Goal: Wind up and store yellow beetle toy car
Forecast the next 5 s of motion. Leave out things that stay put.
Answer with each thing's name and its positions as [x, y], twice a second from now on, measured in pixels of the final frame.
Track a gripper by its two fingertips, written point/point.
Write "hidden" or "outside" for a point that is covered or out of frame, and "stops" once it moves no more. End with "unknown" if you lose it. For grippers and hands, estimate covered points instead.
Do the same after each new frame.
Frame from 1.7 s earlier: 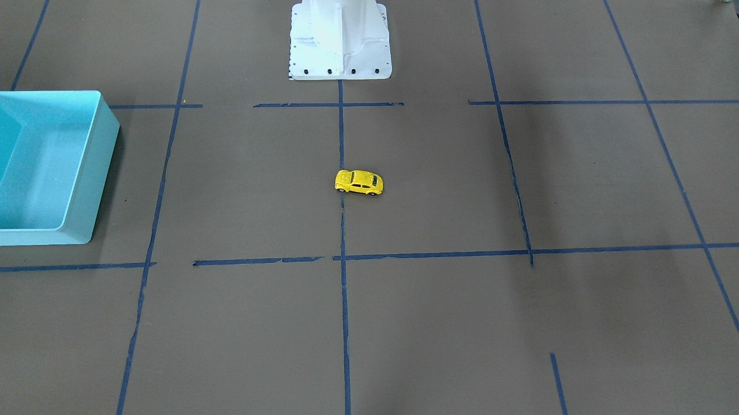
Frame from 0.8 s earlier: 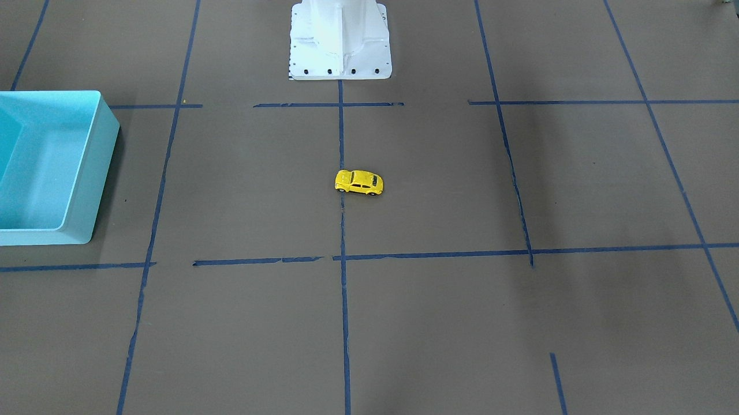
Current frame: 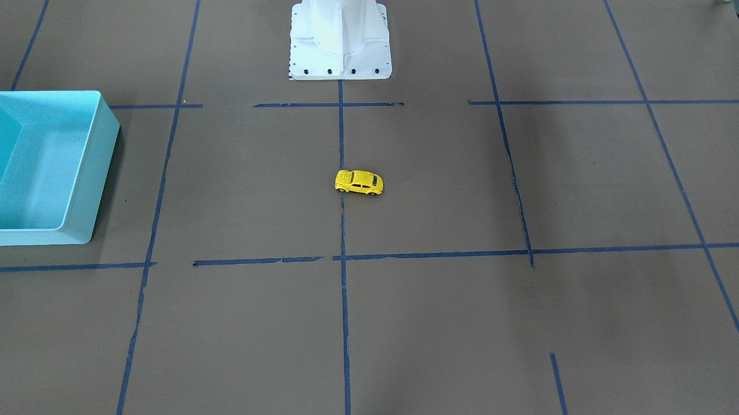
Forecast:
robot's left gripper: outside outside [699, 157]/[648, 128] [536, 152]/[521, 113] [440, 149]/[440, 113] [388, 170]/[391, 135] [360, 176]/[365, 143] [354, 181]/[359, 148] [351, 185]/[356, 153] [352, 185]/[357, 154] [353, 184]/[358, 159]

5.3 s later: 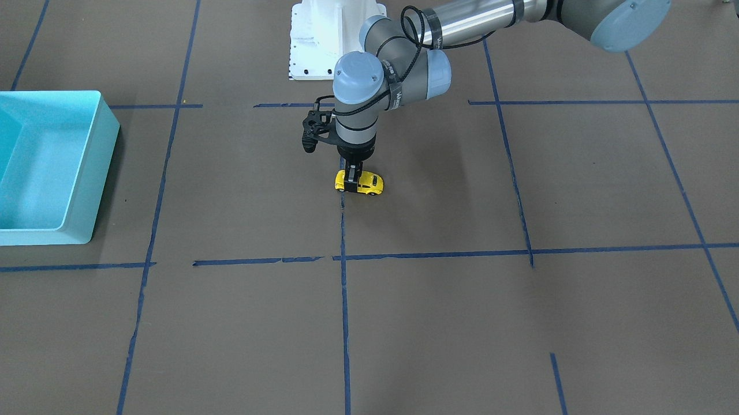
yellow beetle toy car: [359, 182] [359, 187] [358, 189] [360, 190] [366, 189] [377, 190] [390, 191] [408, 190] [426, 189] [414, 187] [337, 185]
robot's left gripper: [355, 183]/[358, 169] [353, 190]/[357, 175] [353, 191]/[355, 177] [355, 190]/[357, 175] [360, 189]/[362, 174] [371, 191]/[373, 175] [384, 192]/[386, 177] [401, 193]/[402, 177] [419, 189]/[421, 174] [438, 194]/[439, 174] [458, 205]/[457, 172]

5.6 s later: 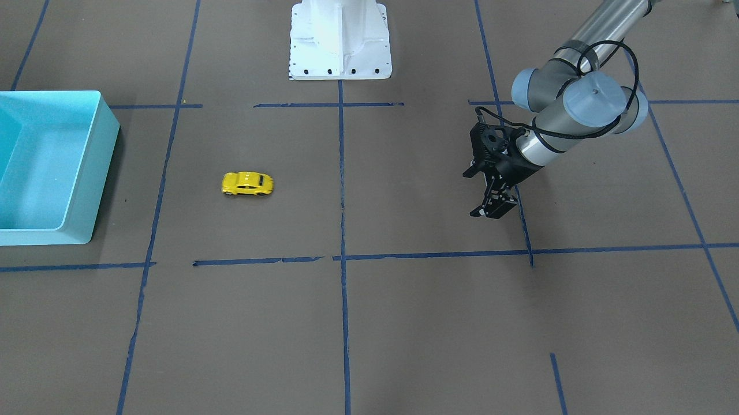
yellow beetle toy car: [247, 183] [149, 180] [134, 180] stops
robot's left gripper: [476, 210]/[468, 175] [522, 207]/[502, 169] [584, 200]/[549, 167] [675, 194]/[620, 183] outside/[709, 169] outside outside outside outside stops
robot's right gripper: outside outside outside outside outside [26, 79]/outside [64, 74]/[26, 112] [82, 102]/[49, 137] [125, 119]/[108, 152] [152, 144]/[143, 175] [161, 153]/[154, 185]

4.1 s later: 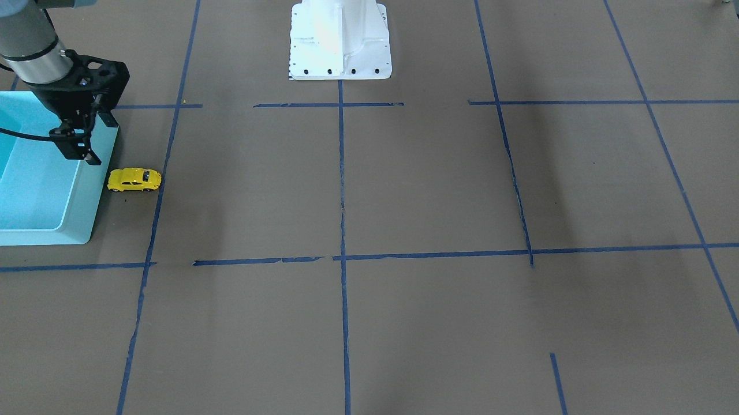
yellow beetle toy car: [134, 180] [134, 180] [134, 180] [134, 179] [135, 177] [136, 175] [124, 158] [90, 149] [43, 150] [34, 163] [32, 175]
robot's right gripper: [129, 121]/[114, 154] [155, 146]/[145, 178] [160, 153]/[153, 185] [153, 151]/[146, 183] [153, 159]/[149, 179] [155, 157]/[153, 173] [144, 137]/[141, 154] [92, 131]/[89, 149] [58, 134]/[54, 151] [53, 147]/[48, 164] [56, 156]/[51, 172]

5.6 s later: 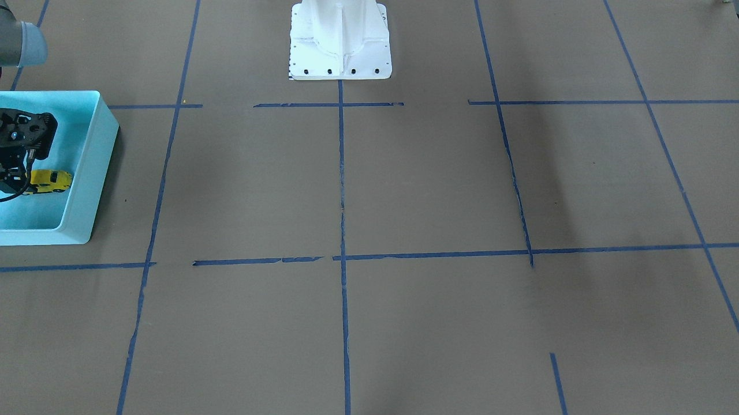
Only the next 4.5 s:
robot's right gripper: [66, 150]/[58, 178] [67, 143]/[56, 178] [23, 137]/[1, 173] outside outside outside outside stops

